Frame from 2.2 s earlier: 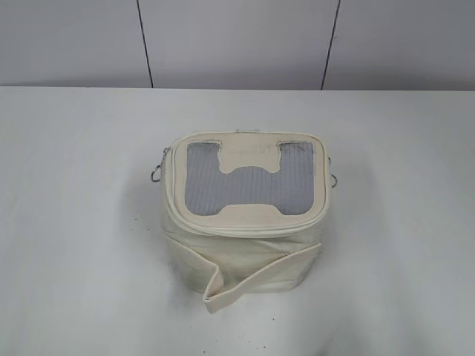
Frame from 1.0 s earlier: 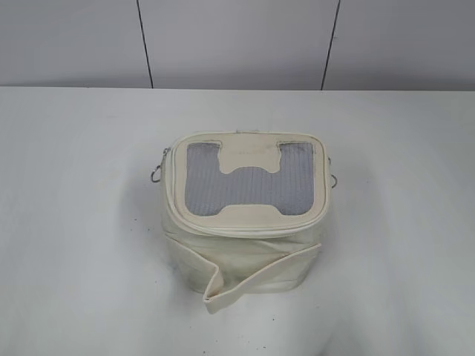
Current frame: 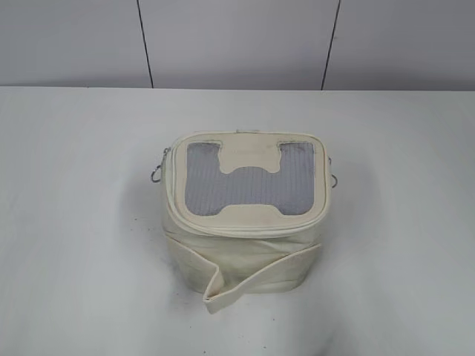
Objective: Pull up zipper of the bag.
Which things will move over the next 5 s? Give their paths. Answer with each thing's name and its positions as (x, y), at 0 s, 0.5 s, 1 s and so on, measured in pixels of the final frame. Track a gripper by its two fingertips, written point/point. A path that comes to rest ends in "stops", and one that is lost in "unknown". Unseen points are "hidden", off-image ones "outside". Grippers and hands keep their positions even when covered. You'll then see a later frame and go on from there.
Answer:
robot's left gripper: outside outside (4, 152)/(19, 149) (85, 134)/(97, 131) (120, 126)/(134, 130) (122, 138)/(136, 142) (126, 157)/(144, 160) (128, 146)/(147, 149) (124, 148)/(142, 159) (142, 139)/(158, 161) (162, 164)/(166, 171)
robot's right gripper: outside outside (384, 68)/(408, 49) (294, 51)/(302, 38) (202, 108)/(209, 94) (199, 136)/(206, 123) (199, 139)/(203, 133) (202, 137)/(203, 136) (204, 132)/(206, 131) stops

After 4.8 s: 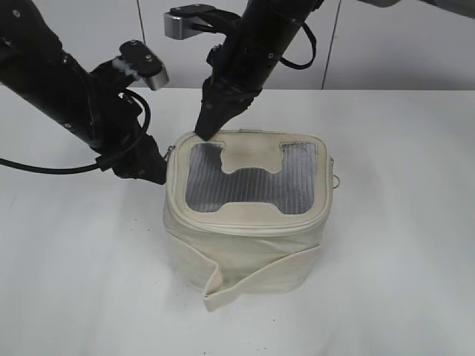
cream bag with mesh lid: (246, 212) (245, 213) (243, 213) (243, 213) (254, 212) stops
metal ring zipper pull: (163, 164) (158, 162) (148, 188) (145, 208) (234, 260) (275, 258) (287, 250) (299, 242) (310, 234) (285, 245) (268, 250)
robot's left gripper: (154, 155)/(167, 176) (159, 176)/(159, 176) (140, 208)/(140, 208) (130, 232)/(130, 232) (241, 289)/(241, 289) (256, 274)/(256, 274) (261, 246)/(261, 246) (285, 251)/(286, 251) (304, 251)/(304, 251) (256, 248)/(286, 260) (183, 141)/(217, 152)
robot's right gripper: (205, 132)/(206, 131) (207, 132)/(208, 130) (206, 132)/(208, 131) (205, 131)/(206, 130) (204, 132)/(205, 131) (204, 134)/(206, 133) (207, 132)/(208, 131) (207, 132)/(208, 131) (207, 132)/(208, 131) (204, 132)/(213, 128) (237, 91)/(258, 81)

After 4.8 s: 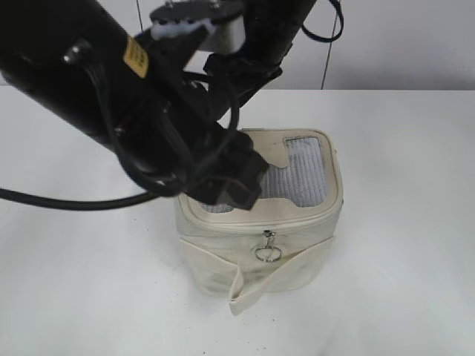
cream bag with mesh lid: (257, 211) (257, 211) (257, 211) (257, 211) (258, 212) (255, 217) (253, 219) (251, 220) stops
metal ring zipper pull: (268, 249) (267, 251) (268, 252) (268, 253) (271, 253) (264, 268) (260, 275) (258, 277) stops
metal ring zipper pull: (333, 170) (333, 170) (333, 170) (333, 171) (333, 173) (333, 177) (333, 178) (333, 177) (333, 175) (339, 184) (347, 196)
robot's left gripper: (213, 177)/(249, 191) (187, 91)/(217, 100) (262, 90)/(286, 100) (293, 128)/(315, 136) (303, 139)/(306, 141) (303, 144)/(307, 145) (299, 146)/(303, 148) stops
robot's right gripper: (216, 113)/(235, 104) (296, 69)/(318, 63) (372, 119)/(393, 118) (379, 164)/(401, 164) (374, 164)/(396, 165) (376, 198)/(395, 191) (363, 198)/(380, 190) (333, 198)/(346, 187) (313, 175)/(315, 174) (339, 187)/(339, 187) (360, 205)/(360, 205)

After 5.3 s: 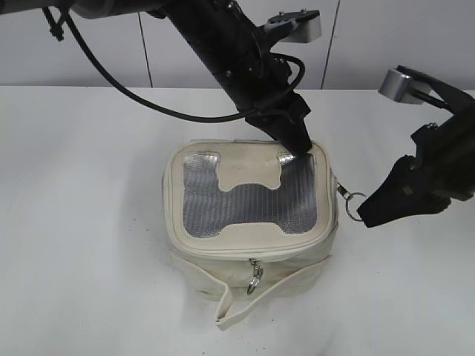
metal ring zipper pull: (255, 277) (243, 277) (231, 277) (227, 277) (242, 279) stops
metal ring zipper pull: (352, 203) (311, 231) (271, 258) (243, 279) (260, 276) stops
robot's left gripper: (299, 147)/(303, 149) (301, 147)/(305, 149) (302, 149)/(306, 150) (301, 151)/(305, 153) (297, 144)/(310, 151) (240, 63)/(259, 72) (45, 14)/(73, 21) outside outside stops
robot's right gripper: (368, 216)/(368, 216) (372, 282)/(372, 281) (254, 303)/(255, 303) (222, 296)/(226, 291) (272, 263)/(313, 229) (376, 161)/(421, 155) (471, 143)/outside outside outside outside outside

